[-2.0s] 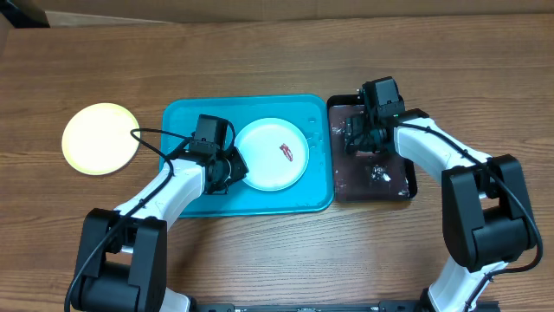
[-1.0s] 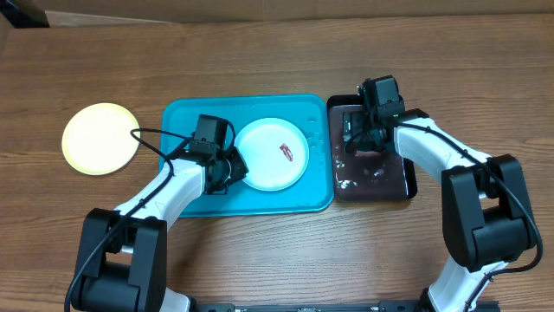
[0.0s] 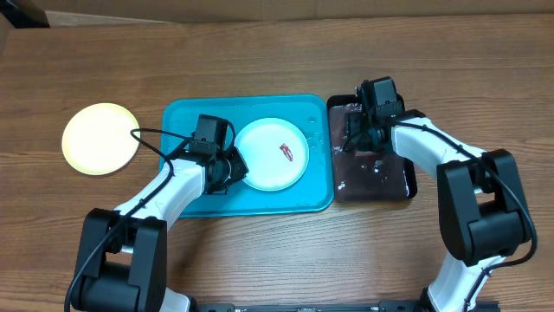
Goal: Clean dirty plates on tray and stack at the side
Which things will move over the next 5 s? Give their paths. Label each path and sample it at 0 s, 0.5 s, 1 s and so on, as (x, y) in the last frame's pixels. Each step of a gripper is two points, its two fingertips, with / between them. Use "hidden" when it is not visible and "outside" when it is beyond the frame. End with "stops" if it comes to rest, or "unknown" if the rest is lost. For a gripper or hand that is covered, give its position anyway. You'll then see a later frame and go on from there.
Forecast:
green and pink sponge: (365, 137) (365, 138) (365, 142) (367, 146) (370, 153) (369, 155) (369, 156) (369, 156) (369, 155) (371, 144) (372, 134)
robot's right gripper: (347, 128)/(377, 126) (351, 134)/(385, 131) (353, 148)/(378, 146) (366, 165)/(376, 164) (359, 153)/(380, 151) (359, 152)/(376, 150) (360, 152)/(374, 151) (359, 154)/(376, 152) (360, 155)/(376, 154) (366, 153)/(369, 153) (371, 132)/(372, 132)

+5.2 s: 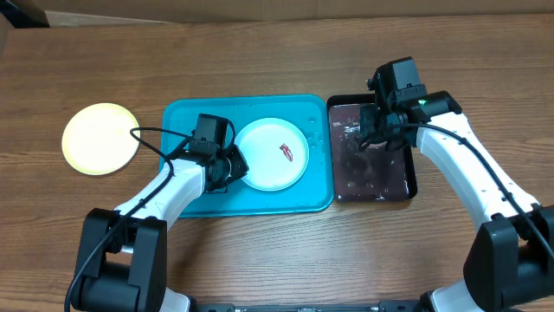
green and pink sponge: (373, 130) (373, 130) (374, 138) (374, 137) (375, 134) hidden hidden hidden hidden (289, 158) (266, 166)
robot's right gripper: (372, 129)/(373, 128) (372, 130)/(373, 130) (374, 138)/(375, 138) (372, 153)/(373, 153) (371, 143)/(371, 143) (364, 131)/(365, 131) (299, 131)/(299, 130) (295, 141)/(295, 141) (300, 147)/(300, 147) (286, 157)/(286, 157) (259, 170)/(259, 170)

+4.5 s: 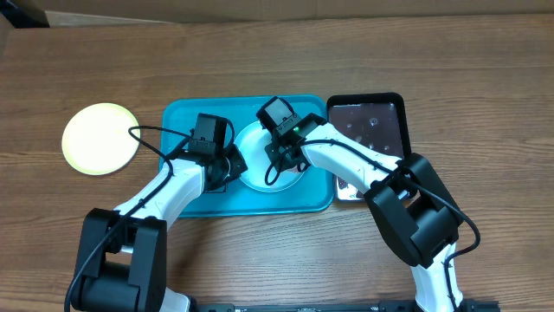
green and pink sponge: (289, 158) (266, 166) (317, 141) (362, 139) (373, 147) (373, 150) (373, 152) (372, 150) (371, 149) (366, 141) (364, 140)
robot's right gripper: (286, 157)/(286, 157) (259, 170)/(259, 170) (302, 129)/(302, 129) (371, 137)/(372, 137) (359, 144)/(390, 144) (361, 151)/(380, 152) (359, 159)/(379, 160) (365, 150)/(372, 150) (359, 139)/(372, 139) (356, 115)/(379, 116) (384, 107)/(418, 112)

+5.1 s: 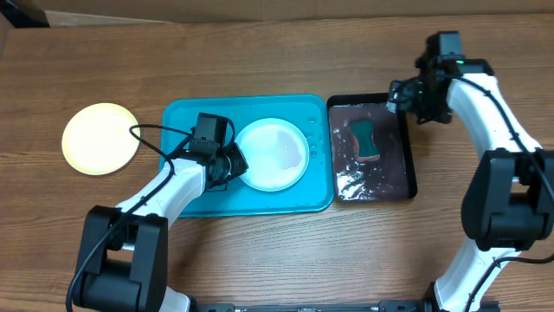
light blue plate: (272, 154) (272, 154) (273, 138) (281, 110) (305, 104) (321, 107) (337, 109) (355, 109) (367, 110) (370, 117) (367, 134)
robot's left gripper: (232, 169)/(241, 164) (234, 168)/(240, 165) (237, 163)/(237, 163) (240, 112)/(240, 112) (271, 114)/(271, 114) (268, 116)/(268, 116) (294, 106)/(294, 106) (321, 110)/(321, 110) (330, 106)/(330, 106) (348, 113)/(348, 113) (353, 122)/(353, 122)
robot's right gripper: (391, 107)/(429, 115) (408, 107)/(447, 118) stops

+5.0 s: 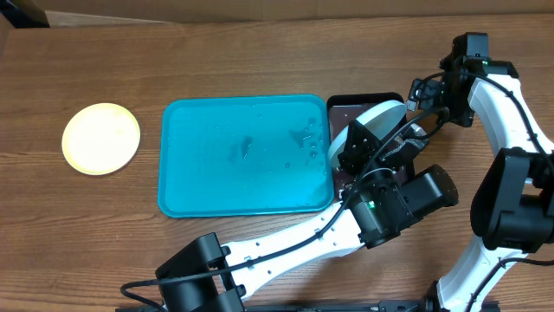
light blue plate: (367, 134) (370, 132) (352, 114) (334, 97) (156, 99) (84, 118) (88, 129) (103, 137) stops
robot's left gripper: (353, 122)/(353, 122) (357, 118)/(357, 118) (349, 113)/(349, 113) (285, 89)/(285, 89) (101, 119)/(101, 119) (65, 152)/(65, 151) (62, 159)/(62, 158) (77, 157)/(92, 130) (143, 127)/(166, 100) (177, 125)/(208, 104) (177, 125)/(209, 105)
robot's right gripper: (408, 106)/(447, 117) (446, 103)/(480, 125) stops

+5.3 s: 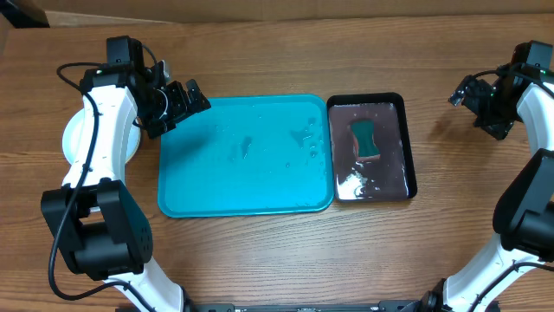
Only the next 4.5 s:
robot's right gripper: (449, 102)/(481, 125) (449, 102)/(481, 125) (441, 83)/(477, 104) (400, 72)/(453, 69) (478, 166)/(548, 142) (432, 175)/(487, 161) (403, 174)/(448, 166) (395, 181)/(441, 172) stops

